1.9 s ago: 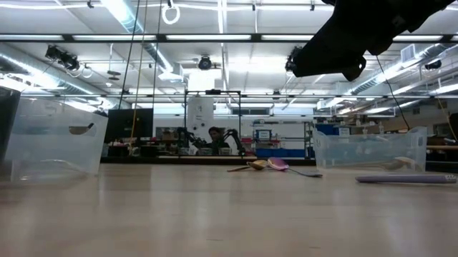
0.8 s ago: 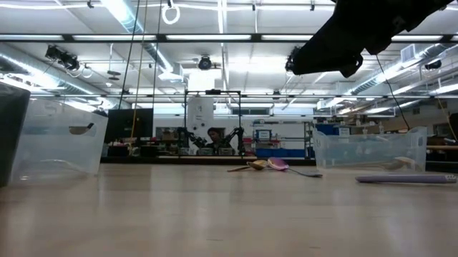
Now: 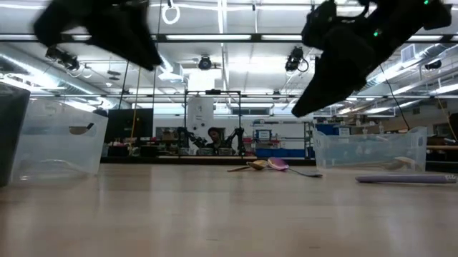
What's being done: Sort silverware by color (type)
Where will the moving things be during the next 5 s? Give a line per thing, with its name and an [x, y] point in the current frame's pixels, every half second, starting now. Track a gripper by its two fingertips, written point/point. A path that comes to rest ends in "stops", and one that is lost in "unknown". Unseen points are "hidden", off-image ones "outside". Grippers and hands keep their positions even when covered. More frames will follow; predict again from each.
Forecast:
silver spoon with lavender handle: [263, 166] [263, 166] [263, 166] [263, 166] [263, 166] [264, 166] [264, 165] [259, 159] [247, 136] [202, 102] [132, 82]
robot's left gripper: [159, 64]/[152, 69] [214, 87]/[215, 85] [229, 112]/[230, 112] [247, 144]/[246, 151] [249, 157]/[245, 167] [257, 160]/[252, 170] [253, 166]/[252, 167] [250, 160]/[250, 161] [237, 123]/[237, 123] [185, 86]/[185, 86] [114, 42]/[113, 42]
robot's right gripper: [294, 114]/[296, 116] [311, 133]/[315, 134] [301, 142]/[307, 141] [295, 130]/[301, 129] [290, 124]/[298, 126] [286, 121]/[294, 123] [283, 117]/[290, 120] [283, 118]/[291, 121] [283, 118]/[289, 118] [280, 117]/[286, 117] [277, 119]/[283, 119]

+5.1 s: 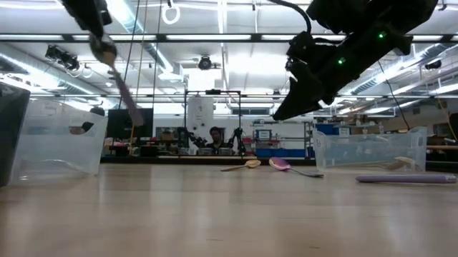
silver spoon with lavender handle: [117, 79] [169, 41] [200, 54] [238, 63] [246, 61] [249, 53] [244, 28] [242, 3] [240, 1] [233, 1] [187, 20]
robot's left gripper: [102, 38]/[102, 37] outside [178, 17]/[177, 17] [217, 28]/[217, 27] [225, 22]/[224, 21] [223, 34]/[222, 27] [223, 42]/[221, 35] [238, 23]/[238, 14] [250, 13]/[252, 7] [246, 18]/[246, 16] [198, 37]/[198, 35]
robot's right gripper: [274, 119]/[280, 119] [245, 72]/[246, 76] [233, 50]/[235, 51] [232, 50]/[232, 51] [234, 58]/[233, 58] [233, 58]/[233, 58] [222, 16]/[223, 17] outside outside outside [227, 17]/[227, 27]

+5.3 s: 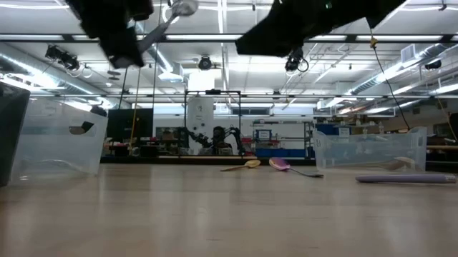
silver spoon with lavender handle: [156, 34] [115, 62] [74, 91] [42, 121] [43, 155] [46, 165] stops
robot's left gripper: [143, 62]/[141, 59] [42, 88]/[39, 85] outside outside outside [18, 95]/[2, 84] [139, 69]/[135, 65] [162, 72]/[161, 70] [167, 70]/[165, 69] stops
robot's right gripper: [236, 45]/[237, 53] [245, 68]/[248, 73] [246, 69]/[248, 74] [245, 67]/[247, 72] [245, 66]/[247, 72] [246, 68]/[248, 76] [268, 112]/[272, 119] [322, 149]/[323, 153] [385, 169]/[376, 169] [440, 167]/[424, 165] outside/[452, 188]

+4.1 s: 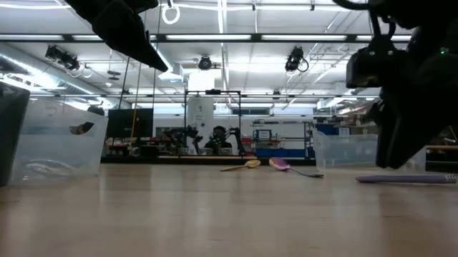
silver spoon with lavender handle: [441, 179] [442, 180] [443, 180] [443, 181] [392, 171] [328, 138] [295, 117] [278, 101] [275, 100] [268, 105] [238, 93]
robot's left gripper: [166, 69]/[165, 69] [167, 70]/[165, 69] [166, 70]/[165, 69] [163, 68]/[161, 64] [164, 73]/[153, 67] [197, 87]/[184, 97] [229, 88]/[219, 109] [253, 89]/[245, 106] [249, 101]/[248, 104] [244, 112]/[242, 114] [213, 110]/[212, 112]
robot's right gripper: [392, 168]/[381, 168] [449, 168]/[432, 167] outside/[455, 192] [457, 193]/[453, 192] [398, 176]/[395, 177] [324, 140]/[323, 143] [286, 113]/[286, 118] [271, 99]/[272, 104] [265, 91]/[265, 97] [259, 86]/[262, 106] [261, 98]/[263, 118]

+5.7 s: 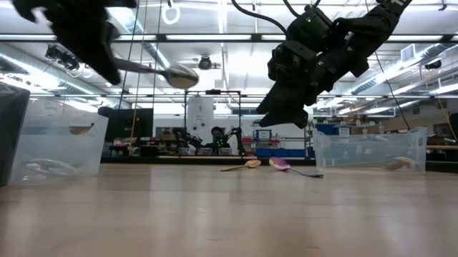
silver spoon with lavender handle: [152, 71] [100, 54] [36, 88] [34, 139] [32, 164] [34, 165] stops
robot's left gripper: [118, 83]/[117, 83] [58, 66]/[56, 65] outside outside outside outside [91, 98]/[88, 98] [137, 95]/[138, 95] [147, 99]/[148, 99] [142, 103]/[141, 102] [124, 111]/[121, 107]
robot's right gripper: [258, 112]/[260, 125] [257, 113]/[259, 125] [258, 113]/[260, 125] [257, 112]/[260, 125] [258, 112]/[260, 125] [257, 112]/[260, 125] [260, 126]/[266, 133] [287, 146]/[295, 147] [290, 139]/[299, 140] [287, 170]/[297, 167] [284, 178]/[290, 176]

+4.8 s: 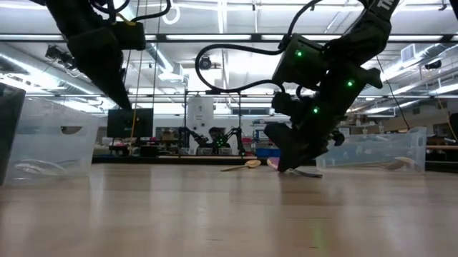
iridescent purple spoon: [293, 170] [290, 169] [284, 169] [278, 157] [272, 146] [260, 131] [244, 126] [230, 123] [219, 121] [207, 105] [195, 81]
clear plastic bin marked B: [370, 151] [363, 151] [348, 151] stops
robot's left gripper: [130, 109]/[129, 107] [119, 110]/[115, 105] [123, 100]/[117, 90] [124, 99]/[118, 90] [142, 87]/[131, 82] [157, 86]/[146, 85] [139, 80]/[127, 75] [148, 87]/[136, 89] [165, 102]/[154, 96] [168, 78]/[155, 65] [111, 66]/[83, 53]
robot's right gripper: [283, 176]/[293, 174] [285, 180]/[285, 179] [274, 173]/[275, 173] [272, 158]/[272, 158] [261, 147]/[262, 148] [249, 133]/[250, 133] [222, 108]/[223, 109] [210, 108]/[210, 109] [211, 128]/[211, 129] [196, 104]/[197, 105] [179, 74]/[180, 75]

